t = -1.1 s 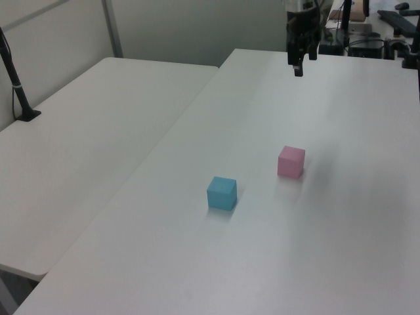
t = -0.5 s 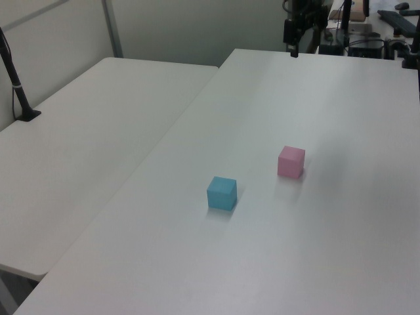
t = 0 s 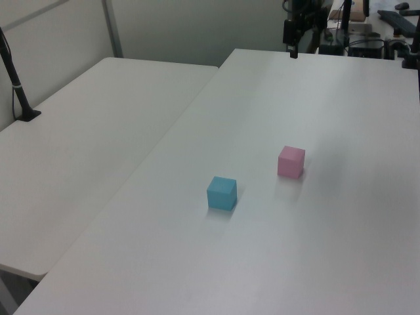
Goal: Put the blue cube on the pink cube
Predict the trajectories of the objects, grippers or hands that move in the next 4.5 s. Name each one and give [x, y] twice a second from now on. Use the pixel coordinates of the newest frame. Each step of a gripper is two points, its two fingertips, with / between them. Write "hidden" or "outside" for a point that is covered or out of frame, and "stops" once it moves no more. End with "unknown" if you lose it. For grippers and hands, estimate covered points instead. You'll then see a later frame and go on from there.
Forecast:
blue cube: [222, 194] [222, 194] [222, 194] [222, 194] [222, 194] [217, 184] [246, 141] [292, 136] [296, 143] [294, 143]
gripper: [315, 49]/[295, 59] [311, 53]/[293, 63] [271, 87]/[256, 99] [239, 136]/[227, 152] [230, 176]/[219, 195] [224, 186]/[217, 199] [256, 119]/[249, 128] [299, 133]/[294, 144] [299, 135]/[294, 146] [298, 133]/[290, 149]

